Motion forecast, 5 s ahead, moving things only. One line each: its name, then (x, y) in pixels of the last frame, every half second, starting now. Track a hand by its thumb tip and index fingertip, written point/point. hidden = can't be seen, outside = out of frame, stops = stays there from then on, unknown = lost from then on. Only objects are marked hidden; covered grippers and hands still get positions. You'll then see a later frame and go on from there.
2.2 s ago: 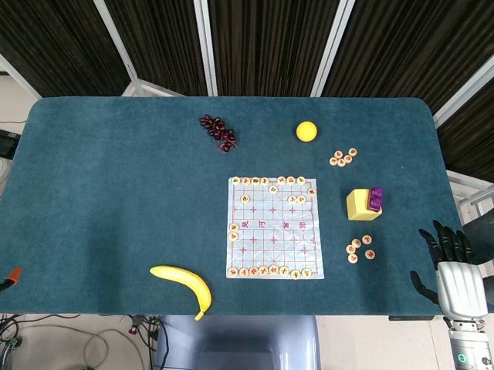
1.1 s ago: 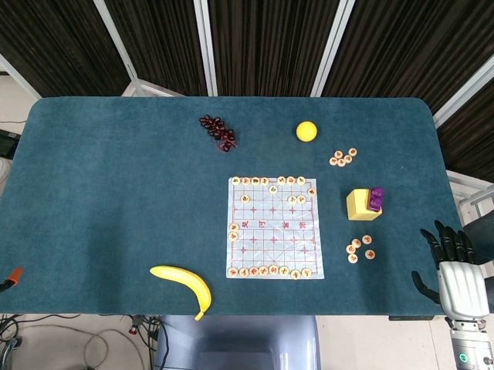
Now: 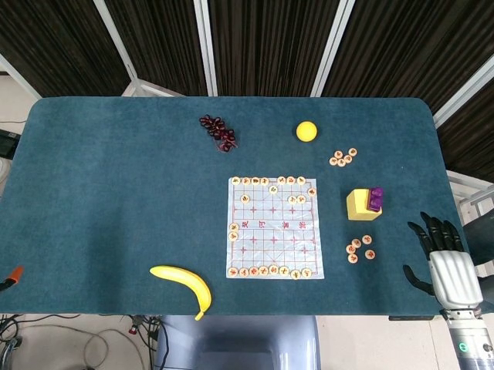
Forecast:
right robot hand: (404, 266)/(408, 223) (375, 244)/(372, 201) (345, 222)/(340, 181) (324, 204)/(320, 165) (317, 196)/(314, 160) (307, 190)/(306, 156) (299, 188)/(298, 159) (295, 189)/(294, 163) (291, 188)/(290, 167) (290, 188)/(290, 170) (290, 188)/(291, 172)

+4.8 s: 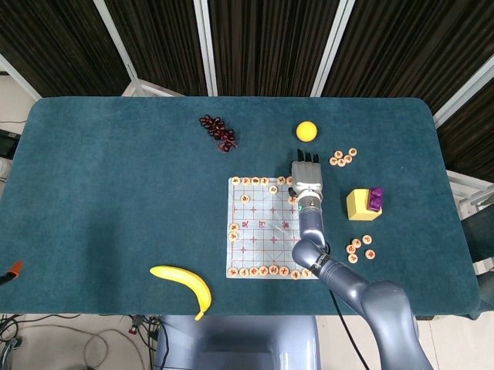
round wooden Chinese chess piece: (291, 180) (291, 180) (291, 180) (291, 180) (290, 180) (288, 178) (281, 176) (269, 183) stops
right robot hand: (290, 189)/(291, 171) (290, 188)/(291, 173) (290, 187)/(290, 174) (291, 187)/(292, 174) (290, 186)/(291, 174) (288, 183)/(289, 171) (281, 182)/(282, 170) (269, 190)/(270, 177) stops

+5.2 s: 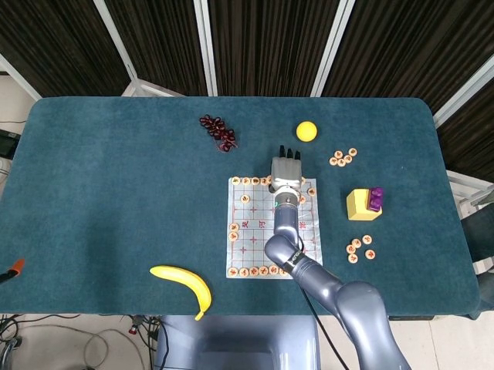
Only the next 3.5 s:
right robot hand: (271, 186)/(272, 173) (269, 187)/(271, 175) (266, 187)/(269, 175) (266, 187)/(269, 175) (265, 186)/(268, 174) (262, 185)/(265, 171) (254, 180)/(254, 156) (244, 176)/(241, 140)

